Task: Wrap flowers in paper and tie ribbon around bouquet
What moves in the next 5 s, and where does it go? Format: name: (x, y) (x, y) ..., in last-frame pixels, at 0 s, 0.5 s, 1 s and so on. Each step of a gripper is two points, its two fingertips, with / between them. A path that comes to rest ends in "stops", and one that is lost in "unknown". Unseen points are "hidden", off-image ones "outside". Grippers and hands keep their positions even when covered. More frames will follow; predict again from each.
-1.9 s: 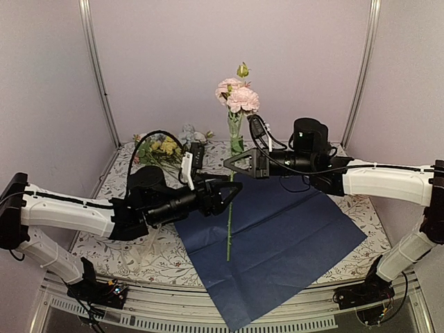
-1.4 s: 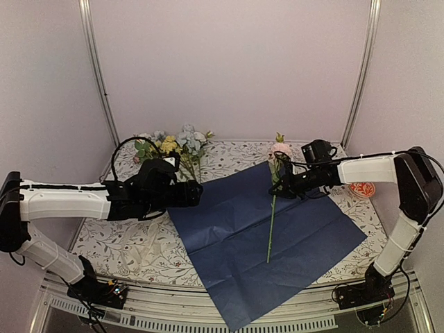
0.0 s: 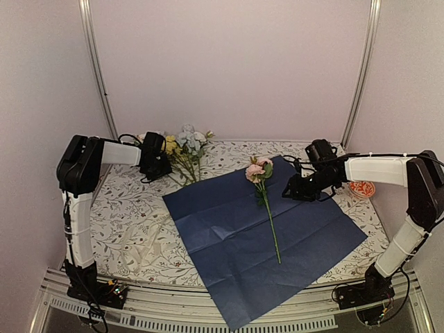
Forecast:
white rose with straight stem: (150, 153) (133, 134) (161, 85) (187, 73) (225, 106) (249, 138) (268, 165) (282, 185) stops
leafy pink rose stem: (157, 162) (157, 162) (157, 162) (157, 162) (157, 162) (157, 162) (157, 162) (153, 161) (130, 154) (138, 85) (182, 83)
robot's left gripper: (159, 175)/(168, 171) (142, 170)/(143, 169) (152, 114)/(152, 114) (208, 124)/(209, 124) (208, 136)/(220, 135) (167, 160)/(185, 156) (170, 174)/(184, 172) (171, 171)/(175, 170) (135, 169)/(135, 169) (149, 106)/(149, 106) (193, 118)/(193, 118)
robot's right gripper: (283, 195)/(293, 198) (283, 194)/(293, 196) (249, 175)/(254, 174) (201, 167)/(205, 160) (218, 168)/(218, 168) (283, 198)/(283, 198) (281, 209)/(287, 213) (284, 205)/(291, 208) (285, 201)/(292, 204) (261, 170)/(264, 169) (203, 164)/(205, 153)

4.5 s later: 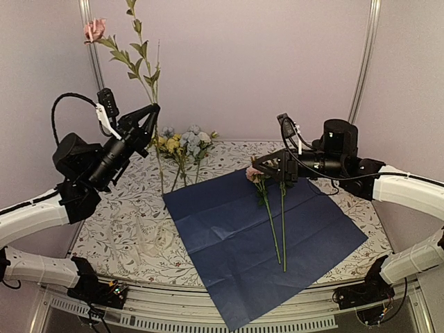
leafy pink rose stem: (139, 80) (185, 83) (202, 104) (241, 182) (252, 195) stops
pale blue flower stem: (185, 150) (185, 150) (185, 150) (185, 150) (185, 150) (183, 149) (174, 141) (164, 87) (215, 70) (235, 78) (253, 126)
yellow flower stem: (172, 152) (172, 152) (172, 152) (172, 152) (172, 152) (171, 150) (163, 152) (154, 164) stops
robot's left gripper: (157, 106)/(157, 106) (203, 125)/(203, 125) (208, 124)/(217, 131) (168, 163)/(188, 161) (160, 171)/(179, 170) (168, 175)/(179, 175) (171, 176)/(172, 176) (162, 116)/(163, 116) (211, 141)/(212, 142) (232, 157)/(232, 158) (202, 156)/(221, 162)
robot's right gripper: (253, 166)/(256, 164) (200, 167)/(202, 155) (209, 162)/(209, 162) (252, 213)/(253, 213) (257, 217)/(266, 219) (261, 208)/(270, 209) (260, 207)/(270, 207) (254, 179)/(261, 180) (223, 138)/(225, 134) (216, 142)/(216, 140) (252, 161)/(253, 161)

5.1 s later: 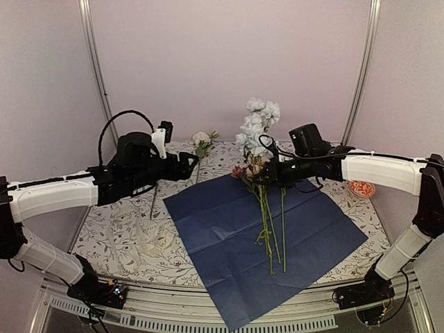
pale blue flower stem: (258, 144) (248, 193) (236, 198) stops
yellow flower stem: (154, 164) (154, 164) (153, 165) (165, 156) (197, 130) (229, 105) (245, 125) (255, 159) (264, 189) stops
white rose with bent stem: (201, 150) (201, 150) (201, 150) (201, 150) (201, 150) (201, 150) (201, 150) (201, 150) (202, 147) (204, 125) (207, 104)
robot's left gripper: (178, 158)/(198, 159) (148, 180)/(167, 179) (155, 177)/(157, 177) (143, 163)/(143, 163) (186, 125)/(186, 125) (226, 153)/(226, 153) (220, 152)/(230, 164) (178, 158)/(196, 159) (188, 167)/(201, 169) (191, 175)/(191, 175) (146, 135)/(147, 135)
robot's right gripper: (253, 181)/(254, 181) (259, 205)/(267, 206) (262, 194)/(270, 195) (261, 181)/(269, 182) (232, 155)/(234, 152) (220, 135)/(219, 130) (250, 143)/(251, 143) (265, 188)/(269, 189) (268, 182)/(278, 184) (272, 180)/(282, 182) (267, 169)/(276, 170)

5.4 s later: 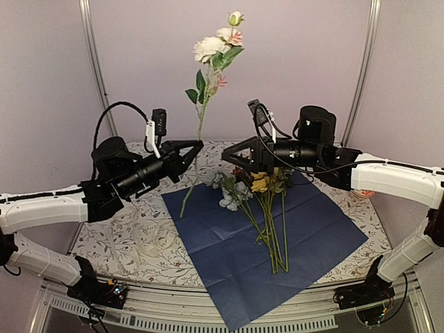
pink peony stem: (263, 189) (263, 189) (263, 189) (263, 189) (261, 188) (254, 188) (248, 187) (246, 187) (246, 187) (243, 188) (241, 189)
white rose with straight stem: (282, 185) (282, 185) (282, 185) (282, 185) (279, 184) (271, 182) (263, 179) (262, 179) (262, 179) (259, 181) (256, 182)
leafy pink rose stem: (255, 196) (255, 196) (255, 196) (255, 196) (253, 196) (248, 196) (243, 196) (241, 196) (241, 196) (238, 196) (234, 196)
pale blue flower stem: (236, 198) (236, 198) (236, 198) (236, 198) (233, 198) (227, 197) (220, 196) (219, 196) (219, 196) (216, 196) (214, 196)
yellow flower stem: (264, 189) (264, 189) (264, 189) (264, 189) (263, 186) (257, 183) (251, 181) (250, 180) (250, 180) (247, 181) (245, 182)
white rose with bent stem: (210, 85) (234, 107) (247, 135) (244, 172) (241, 190) (235, 189) (229, 189) (228, 189) (228, 189) (226, 189) (223, 189)
blue wrapping paper: (258, 234) (258, 234) (258, 234) (258, 234) (257, 234) (255, 233) (252, 231) stops
robot's left gripper: (200, 142)/(201, 143) (224, 159)/(227, 163) (176, 185)/(197, 182) (163, 219)/(186, 215) (162, 217)/(183, 212) (177, 207)/(186, 204) (172, 217)/(172, 217) (169, 214)/(169, 214) (170, 216)/(170, 216) (170, 216)/(170, 216) (163, 219)/(170, 217)
robot's right gripper: (223, 156)/(225, 153) (216, 139)/(216, 139) (249, 183)/(250, 184) (248, 198)/(257, 199) (296, 198)/(306, 200) (297, 207)/(308, 208) (278, 187)/(287, 188) (284, 191)/(291, 191) (280, 230)/(281, 230) (261, 237)/(262, 237) (261, 235)/(263, 235)

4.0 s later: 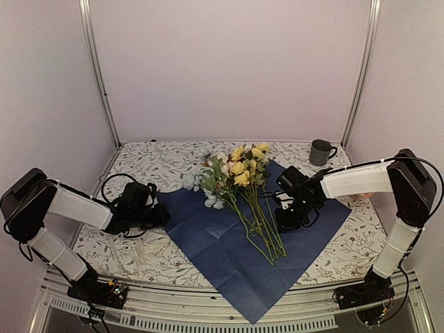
blue wrapping paper: (250, 230) (250, 230) (250, 230) (250, 230) (250, 230) (250, 230) (250, 230) (249, 226) (249, 222) stops
cream ribbon: (139, 241) (139, 241) (138, 241) (133, 238) (129, 235) stops
robot's left gripper: (170, 216)/(170, 216) (170, 217)/(170, 217) (162, 218)/(170, 216) (166, 197)/(182, 200) (224, 278)/(224, 301) (237, 290)/(231, 311) (241, 289)/(236, 306) (244, 272)/(244, 282) (243, 272)/(243, 272) (234, 258)/(234, 258) (232, 255)/(232, 255)
robot's right gripper: (279, 231)/(280, 231) (260, 237)/(261, 236) (262, 235)/(265, 234) (265, 255)/(275, 251) (268, 267)/(278, 263) (268, 268)/(278, 265) (263, 268)/(272, 265) (261, 272)/(270, 269) (260, 264)/(268, 262) (267, 247)/(270, 244) (271, 247)/(276, 244)

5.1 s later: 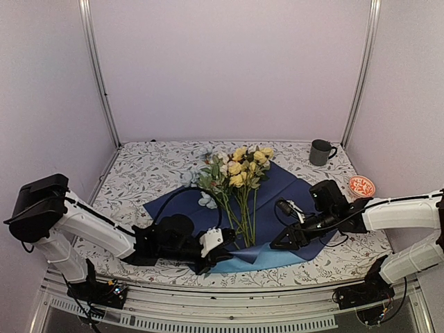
robot's left gripper: (232, 256)/(232, 256) (232, 257)/(232, 257) (236, 255)/(236, 255) (234, 247)/(236, 254) (226, 225)/(235, 241) (233, 254)/(237, 261) (220, 262)/(224, 267) (219, 263)/(222, 267) (220, 262)/(223, 267) (218, 263)/(222, 267) (205, 272)/(209, 274)
robot's right gripper: (271, 246)/(276, 243) (271, 246)/(276, 242) (271, 245)/(275, 241) (273, 251)/(273, 251) (273, 251)/(273, 251) (274, 252)/(274, 252) (275, 252)/(275, 252) (280, 229)/(288, 229) (253, 266)/(253, 266) (274, 269)/(274, 269) (283, 268)/(284, 268)

